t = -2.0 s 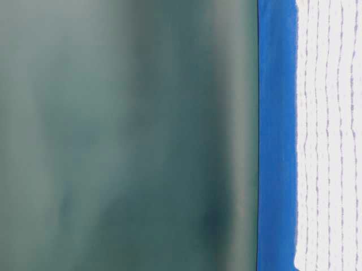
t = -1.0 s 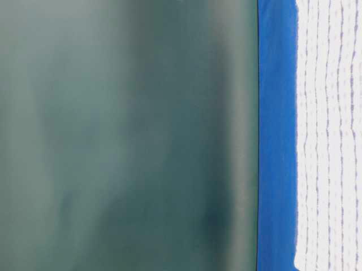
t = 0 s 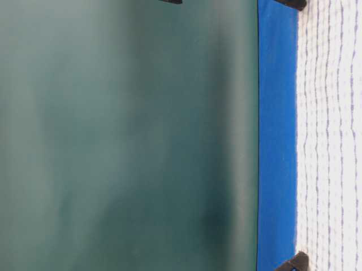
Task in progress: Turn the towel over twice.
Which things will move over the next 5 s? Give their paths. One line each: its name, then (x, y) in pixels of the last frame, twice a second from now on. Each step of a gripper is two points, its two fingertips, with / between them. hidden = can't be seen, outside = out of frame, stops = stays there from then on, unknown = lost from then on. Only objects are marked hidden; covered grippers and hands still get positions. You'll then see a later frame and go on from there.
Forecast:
white towel with blue stripes: (331, 135) (331, 135) (313, 138) (258, 133) (203, 129) (206, 129) (295, 134) (328, 134) (332, 134) stops
left gripper: (306, 255)/(307, 263) (299, 255)/(300, 259) (251, 254)/(252, 257) (190, 249)/(191, 252) (128, 244)/(131, 247) (92, 241)/(94, 243) outside outside outside outside outside
right gripper: (303, 8)/(306, 4) (300, 8)/(303, 4) (262, 16)/(263, 12) (195, 14)/(197, 10) (128, 12)/(130, 8) (88, 11)/(90, 7) outside outside outside outside outside

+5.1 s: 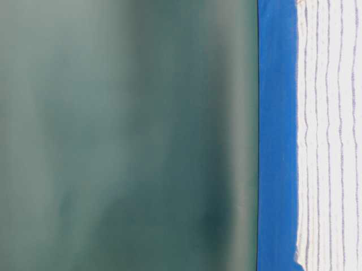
white towel with blue stripes: (332, 134) (332, 134) (332, 134) (332, 134) (332, 134) (331, 134) (327, 135) (296, 136) (220, 131) (186, 129) (210, 129)
left gripper: outside outside outside outside (292, 244)/(295, 248) (294, 243)/(297, 247) (288, 243)/(291, 246) (232, 243)/(234, 246) (131, 235)/(134, 238) (102, 236)/(106, 239) (110, 238)/(114, 241)
right gripper: outside outside outside outside (291, 8)/(294, 4) (294, 8)/(297, 4) (290, 9)/(293, 5) (241, 15)/(243, 11) (137, 22)/(140, 18) (99, 13)/(102, 9) (115, 10)/(119, 6)

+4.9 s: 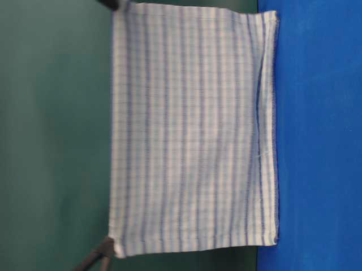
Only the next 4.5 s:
white towel with blue stripes: (193, 128) (289, 133) (327, 134) stops

